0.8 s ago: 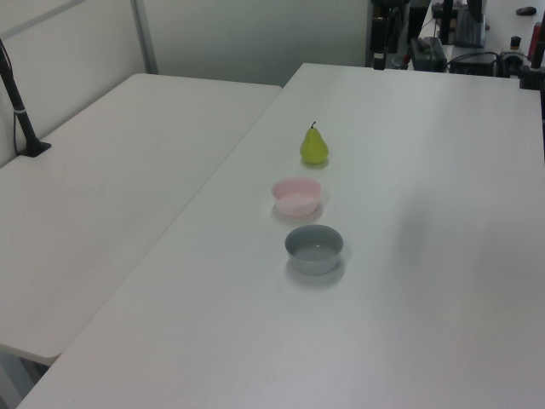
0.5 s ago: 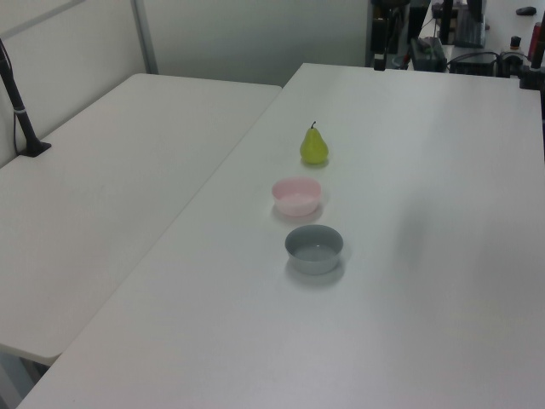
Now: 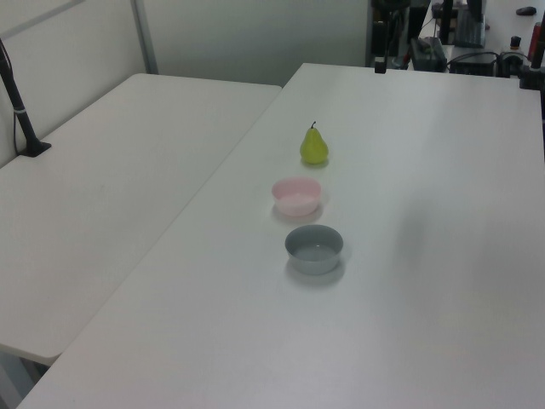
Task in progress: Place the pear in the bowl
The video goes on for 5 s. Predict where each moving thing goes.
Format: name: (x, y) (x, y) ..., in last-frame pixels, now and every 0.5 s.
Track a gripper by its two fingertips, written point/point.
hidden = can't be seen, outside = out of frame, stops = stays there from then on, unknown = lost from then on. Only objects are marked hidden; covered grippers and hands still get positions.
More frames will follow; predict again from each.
green pear: (313, 147) (313, 147) (313, 147) (313, 147) (313, 147) (313, 147) (310, 141) (309, 114) (306, 103) (304, 140) (305, 159)
gripper: (392, 57)/(380, 73) (378, 55)/(366, 70) (356, 75)/(341, 91) (340, 95)/(325, 111) (329, 121)/(314, 136) (321, 142)/(306, 158) (315, 143)/(302, 157) (316, 106)/(301, 118) (313, 102)/(297, 113) (307, 141)/(293, 155) (312, 160)/(299, 175)

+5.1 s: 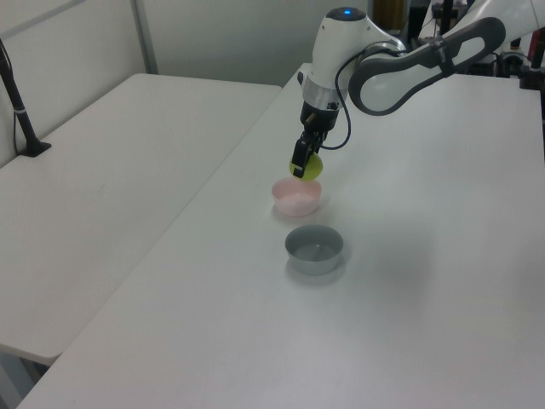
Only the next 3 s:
green pear: (306, 161) (299, 168) (300, 175) (295, 195) stops
gripper: (310, 161)/(298, 176) (303, 167)/(290, 181) (304, 171)/(291, 187) (304, 164)/(289, 181) (328, 131)/(313, 149) (378, 79)/(365, 98) (410, 58)/(397, 76)

